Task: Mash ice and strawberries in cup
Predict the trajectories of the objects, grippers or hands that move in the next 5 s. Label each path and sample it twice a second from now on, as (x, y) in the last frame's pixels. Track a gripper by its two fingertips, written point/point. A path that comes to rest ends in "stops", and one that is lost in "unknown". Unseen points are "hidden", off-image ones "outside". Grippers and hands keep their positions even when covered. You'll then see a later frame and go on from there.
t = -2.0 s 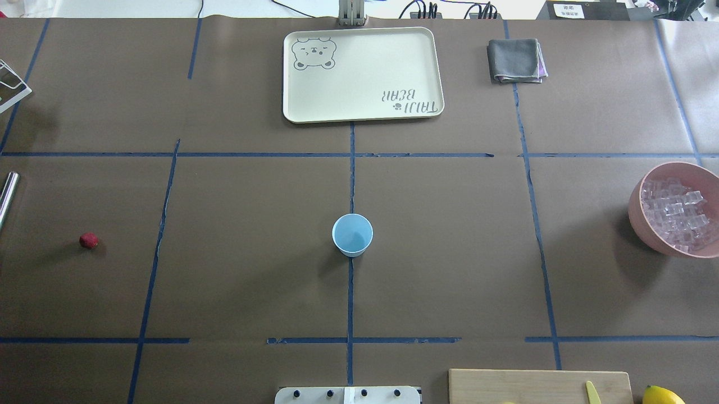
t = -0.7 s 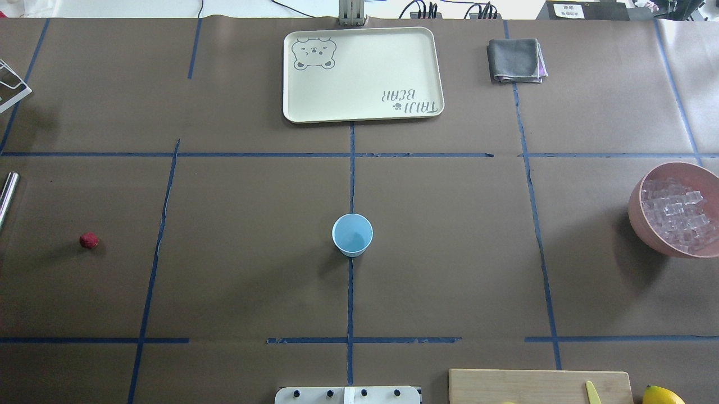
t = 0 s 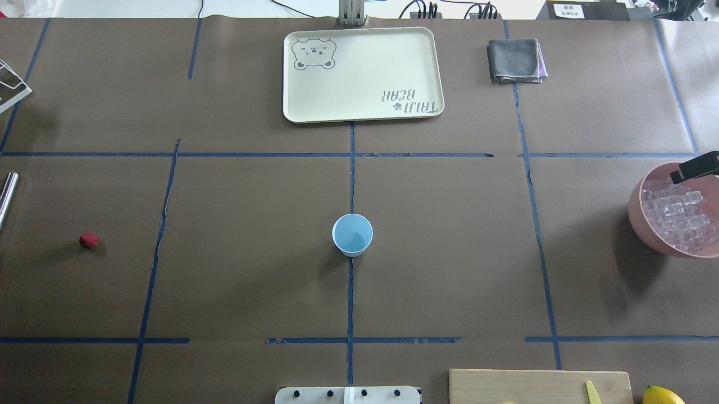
clear ice cube: (670, 217) (670, 217) (670, 217) (670, 217) (670, 217) (670, 217) (670, 217) (668, 208) (612, 174) (522, 186) (428, 203)
robot's right gripper: (671, 180)/(711, 172) (658, 198)/(694, 187) (658, 206)/(688, 196) (656, 215)/(681, 206) (657, 218)/(682, 209) (661, 218)/(678, 211) (665, 217)/(675, 214) (660, 196)/(670, 192) (607, 169)/(618, 166) (504, 175)/(517, 173) (420, 201)/(433, 200)

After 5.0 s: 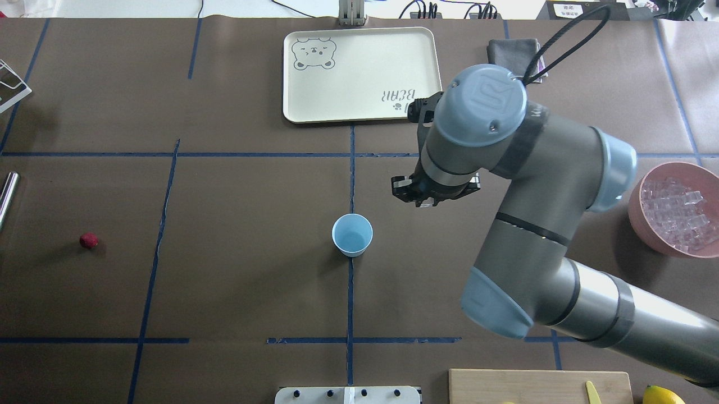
clear ice cube: (425, 203) (395, 215) (366, 226) (352, 234) stops
robot's right gripper: (418, 202)/(430, 201) (358, 217)/(371, 217) (347, 231)/(360, 231) (344, 235)/(359, 235) (333, 233)/(370, 232) (371, 210)/(413, 210) (488, 193)/(529, 184) (602, 183)/(642, 169) (665, 203)/(701, 188) (681, 218)/(714, 204) (686, 224)/(718, 212)

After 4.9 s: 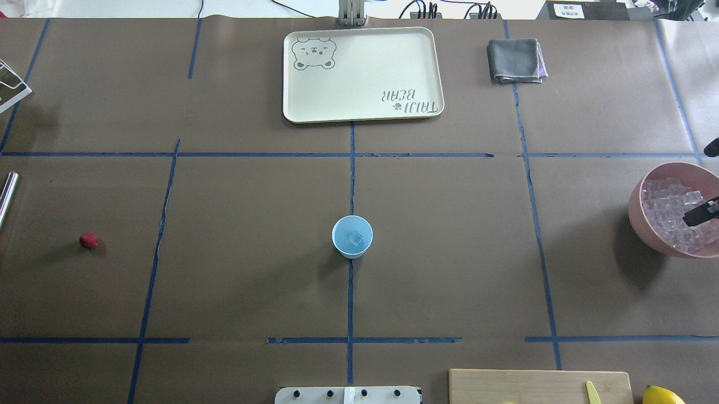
clear ice cube: (694, 233) (694, 233) (694, 233) (694, 233) (638, 214) (578, 192) (518, 171) (425, 194) (370, 218) (352, 228) (349, 231)
robot's right gripper: (686, 223)/(718, 210) (682, 230)/(713, 217) (682, 232)/(708, 220) (691, 230)/(701, 226) (691, 221)/(702, 216) (641, 186)/(652, 183) (514, 165)/(526, 164) (416, 194)/(429, 194) (359, 216)/(372, 216) (351, 230)/(363, 230) (344, 234)/(357, 233)

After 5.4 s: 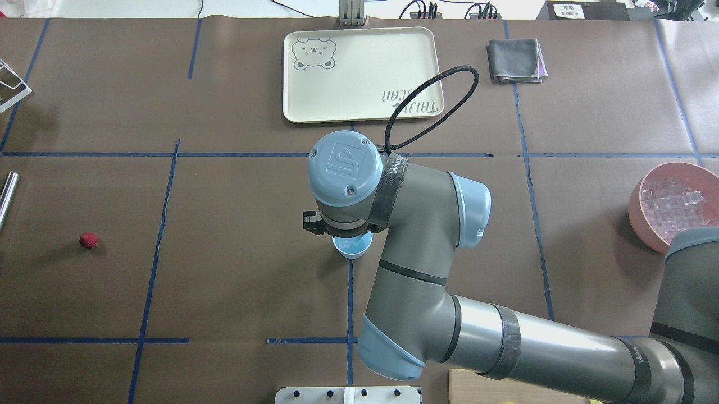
robot's right gripper: (338, 233)/(355, 232) (324, 228)/(371, 227) (378, 202)/(423, 199) (494, 181)/(538, 168) (642, 177)/(686, 157) (679, 190)/outside (664, 197)/(704, 181) (668, 207)/(707, 191) (673, 210)/(711, 195) (680, 208)/(698, 201) (682, 205)/(693, 201)

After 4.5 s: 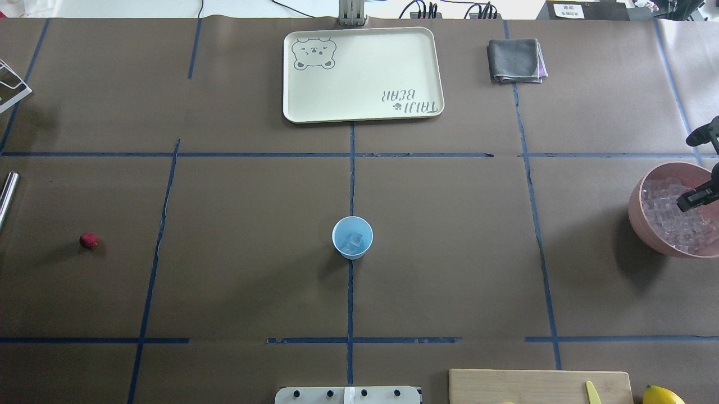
clear ice cube: (686, 208) (686, 204) (678, 188) (618, 162) (516, 155) (425, 183) (368, 211) (350, 227) (351, 235) (355, 246) (355, 246)
robot's right gripper: (678, 209)/(700, 200) (682, 206)/(693, 201) (672, 184)/(684, 180) (605, 146)/(620, 143) (498, 154)/(513, 153) (413, 183)/(426, 183) (352, 216)/(365, 217) (341, 230)/(354, 230) (333, 231)/(369, 232) (340, 213)/(388, 214) (434, 153)/(481, 149)

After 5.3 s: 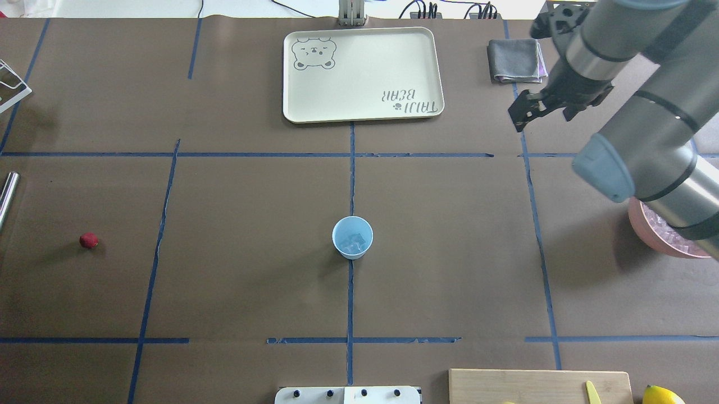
robot's left gripper: outside outside outside outside (11, 183)/(50, 189) (51, 216)/(91, 222) (61, 232)/(101, 240) (66, 235)/(102, 242) (82, 237)/(96, 240) (104, 225)/(117, 228) (169, 203)/(184, 204)
robot's right gripper: (517, 130)/(562, 119) (662, 132)/(702, 114) outside outside stops

